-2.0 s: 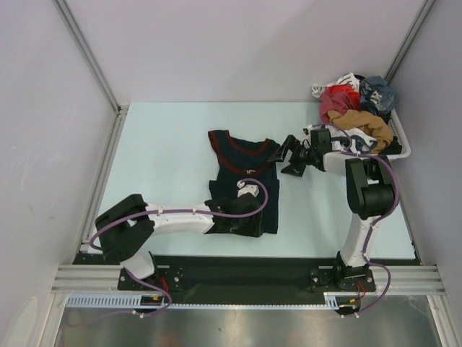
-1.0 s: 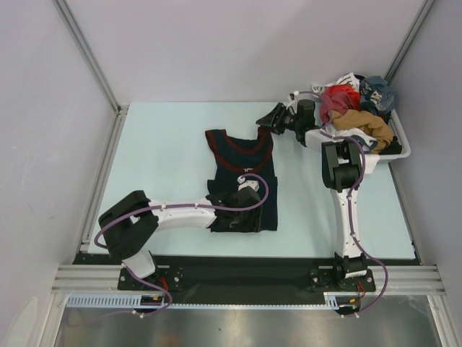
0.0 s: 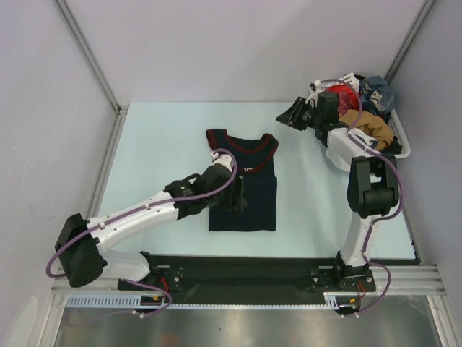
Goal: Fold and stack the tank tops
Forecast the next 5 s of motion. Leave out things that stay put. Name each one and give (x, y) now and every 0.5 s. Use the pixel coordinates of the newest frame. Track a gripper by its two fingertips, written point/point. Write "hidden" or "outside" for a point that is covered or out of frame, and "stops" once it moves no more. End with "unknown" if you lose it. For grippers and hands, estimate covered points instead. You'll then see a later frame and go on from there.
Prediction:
robot's left gripper: (227, 201)/(245, 203) (212, 201)/(230, 201) (191, 191)/(209, 188) (187, 158)/(206, 150) (202, 139)/(218, 130) (225, 133)/(227, 132) (222, 134)/(239, 126) (194, 142)/(214, 135) (196, 210)/(217, 207) (203, 218)/(223, 216) (211, 222)/(226, 221)
robot's right gripper: (277, 119)/(280, 121) (264, 147)/(264, 147) (256, 135)/(263, 140) (260, 134)/(275, 140) (254, 131)/(271, 135) (244, 142)/(247, 141) (239, 144)/(254, 144) (254, 143)/(272, 144) (278, 208)/(292, 209) (278, 215)/(282, 216) (281, 234)/(281, 234)

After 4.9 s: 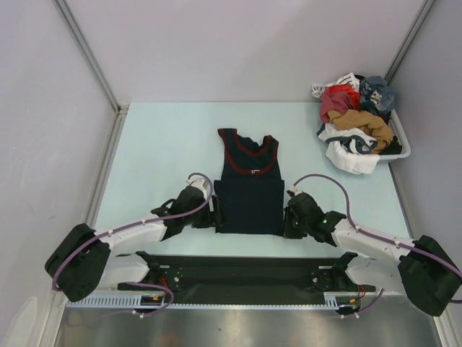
navy tank top with red trim: (250, 187) (250, 188) (251, 193) (251, 194) (251, 181) (251, 177) (252, 170) (252, 164) (252, 161) stops
robot's left gripper: (211, 221)/(227, 220) (213, 232)/(226, 231) (220, 235)/(220, 235) (218, 241)/(218, 241) (220, 206)/(220, 206) (217, 177)/(217, 177) (219, 156)/(219, 156) (222, 144)/(222, 144) (202, 150)/(221, 143) (218, 162)/(234, 158) (228, 164)/(228, 164)
robot's right gripper: (280, 233)/(280, 233) (280, 236)/(280, 236) (282, 240)/(282, 240) (285, 234)/(285, 234) (288, 200)/(288, 200) (286, 166)/(286, 166) (284, 148)/(284, 148) (281, 138)/(281, 138) (278, 145)/(291, 152) (278, 150)/(288, 153) (277, 160)/(278, 160)

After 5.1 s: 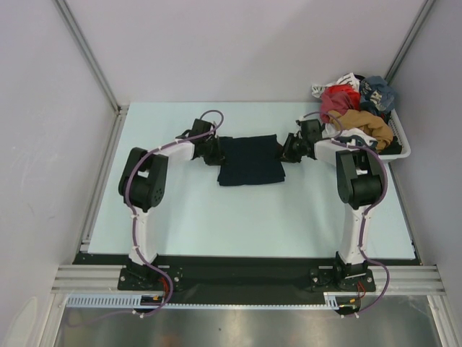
navy tank top with red trim: (250, 160) (206, 162) (184, 165) (153, 172) (142, 183) (140, 184) stops
white tank top with blue trim: (349, 148) (349, 148) (349, 148) (349, 148) (349, 148) (349, 148) (349, 148) (349, 148) (350, 145) (354, 130) (340, 112)
tan garment: (365, 127) (365, 127) (365, 127) (365, 127) (365, 127) (365, 127) (365, 127) (365, 127) (367, 125) (379, 118) (376, 123)
robot's left gripper: (226, 164)/(226, 163) (179, 171)/(179, 170) (157, 174)/(158, 172) (135, 189)/(135, 188) (116, 216)/(119, 194) (109, 225)/(110, 200) (164, 168)/(182, 155) (202, 181)/(224, 180) (210, 187)/(230, 191) stops
robot's right gripper: (276, 159)/(276, 160) (221, 156)/(233, 159) (231, 161)/(245, 165) (251, 163)/(265, 167) (260, 167)/(274, 171) (272, 161)/(286, 166) (317, 136)/(332, 146) (360, 125)/(371, 138) (350, 143)/(355, 148) (384, 78)/(384, 78) (399, 18)/(399, 18)

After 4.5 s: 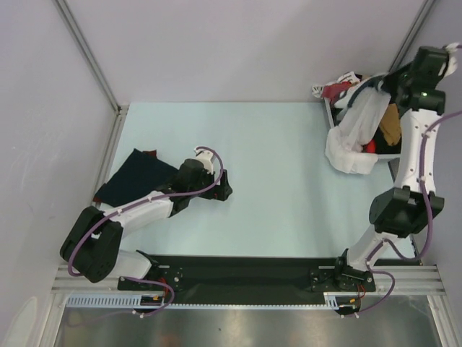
white tank top with blue trim: (355, 127) (339, 111) (322, 117) (302, 155) (273, 185) (273, 185) (273, 185) (273, 185) (271, 183) (268, 181) (267, 179)
tan garment: (382, 117) (376, 123) (372, 126) stops
robot's left gripper: (211, 186)/(231, 190) (211, 185)/(232, 190) (203, 182)/(225, 186) (184, 175)/(207, 176) (184, 177)/(207, 177) (205, 180)/(228, 182) (265, 170)/(286, 177) (262, 182)/(267, 184) (219, 156)/(219, 156) stops
robot's right gripper: (385, 78)/(385, 78) (399, 18)/(399, 18) (360, 34)/(360, 34) (307, 40)/(307, 40) (247, 110)/(259, 113) (293, 194)/(306, 199) (312, 194)/(323, 201) (314, 197)/(325, 204) (274, 232)/(290, 233) (259, 231)/(269, 228) (262, 228)/(268, 225)

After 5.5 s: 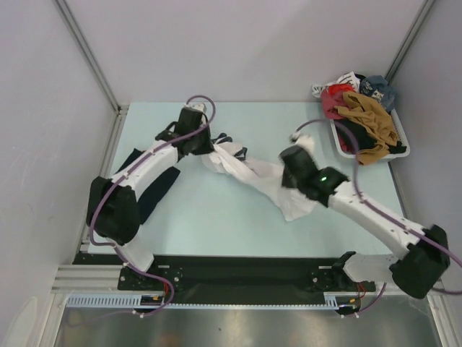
white tank top with blue trim: (264, 176) (238, 124) (235, 189) (250, 183) (253, 185) (253, 185) (253, 185) (253, 184) (250, 183) stops
robot's left gripper: (212, 149)/(212, 149) (165, 94)/(165, 94) (160, 112)/(160, 112) (214, 127)/(215, 126) (200, 120)/(221, 114) (193, 180)/(217, 180) (187, 183)/(208, 179) (194, 169)/(208, 165) (194, 148)/(194, 148) (176, 153)/(195, 144) (175, 148)/(197, 141)
robot's right gripper: (287, 177)/(287, 177) (333, 108)/(333, 108) (353, 120)/(353, 120) (314, 111)/(314, 111) (310, 117)/(318, 122) (304, 169)/(319, 177) (300, 199)/(315, 206) (303, 213)/(315, 220) (309, 234)/(319, 240) (320, 231)/(321, 231) (302, 230)/(311, 237)

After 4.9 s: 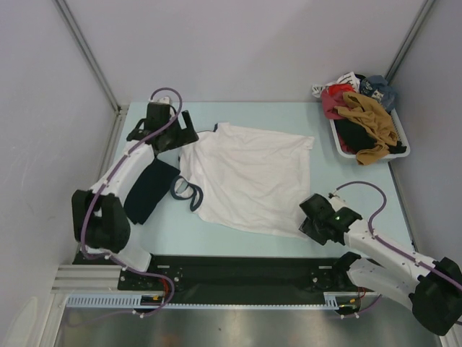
white tank top with blue trim: (249, 179) (249, 179) (250, 179) (250, 179) (250, 179) (250, 180) (250, 181) (250, 181) (251, 175) (252, 171) (253, 170)
robot's left gripper: (175, 145)/(197, 138) (182, 175)/(205, 171) (200, 226)/(220, 228) (200, 220)/(216, 220) (205, 213)/(213, 212) (207, 216)/(207, 216) (199, 224)/(199, 224) (198, 225)/(198, 225) (200, 206)/(200, 206) (201, 189)/(201, 189) (201, 183)/(201, 183)
robot's right gripper: (304, 230)/(313, 236) (307, 238)/(307, 238) (329, 229)/(329, 229) (329, 229)/(329, 229) (330, 229)/(330, 229) (327, 232)/(327, 232) (326, 233)/(326, 234) (325, 234)/(325, 234) (327, 204)/(327, 204) (322, 185)/(322, 185) (317, 180)/(317, 180)

